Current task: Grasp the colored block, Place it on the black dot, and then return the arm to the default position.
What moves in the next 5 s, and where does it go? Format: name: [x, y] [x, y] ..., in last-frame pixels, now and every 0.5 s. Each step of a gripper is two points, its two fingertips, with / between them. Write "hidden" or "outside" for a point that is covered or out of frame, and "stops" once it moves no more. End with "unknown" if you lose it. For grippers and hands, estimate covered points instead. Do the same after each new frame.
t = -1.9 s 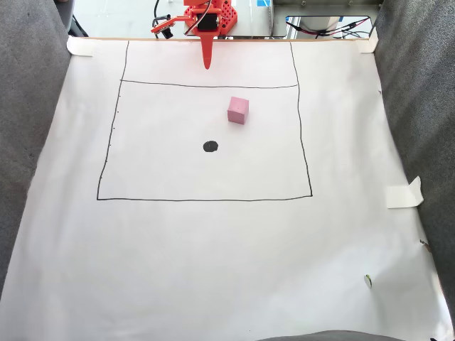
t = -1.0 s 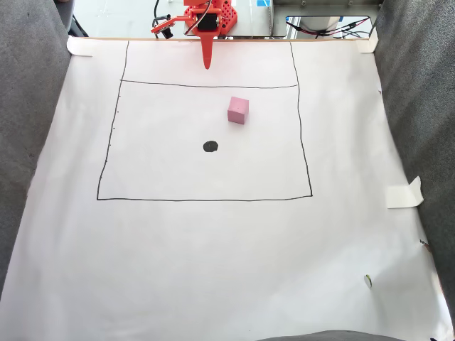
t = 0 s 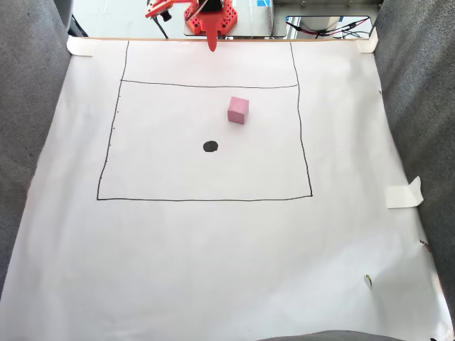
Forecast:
gripper: [212, 52]/[212, 53] [220, 84]/[220, 84] [230, 97]/[230, 97] [243, 88]/[243, 88] [240, 88]/[240, 88] [239, 95]/[239, 95] [238, 98]/[238, 98] [237, 100]/[235, 104] [239, 92]/[230, 115] stops

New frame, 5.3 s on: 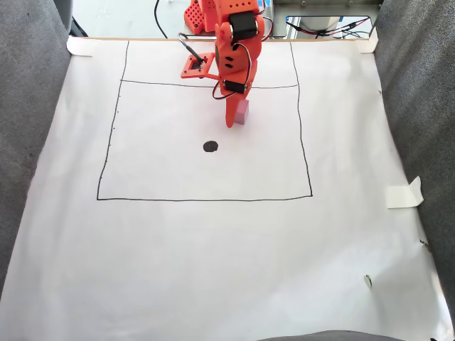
pink cube: [238, 111] [238, 111] [233, 103] [228, 96] [222, 97] [216, 111] [209, 124] [206, 134] [206, 137] stops
gripper: [236, 95]/[228, 119] [239, 94]/[234, 112] [237, 96]/[234, 103] [233, 87]/[231, 94] [216, 95]/[212, 101] [203, 114]/[199, 120] [209, 125]/[205, 131] [209, 131]/[205, 137] [210, 135]/[205, 141] stops

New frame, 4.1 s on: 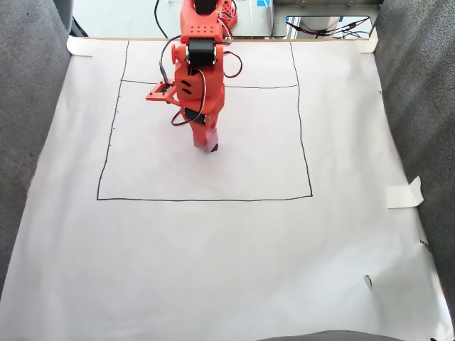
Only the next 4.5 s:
gripper: [209, 135]/[205, 141] [210, 136]/[206, 142] [211, 136]/[207, 143] [213, 136]/[206, 147] [210, 127]/[196, 149] [217, 70]/[204, 83] [214, 56]/[214, 56] [211, 62]/[211, 62] [205, 65]/[205, 65] [206, 74]/[206, 74]

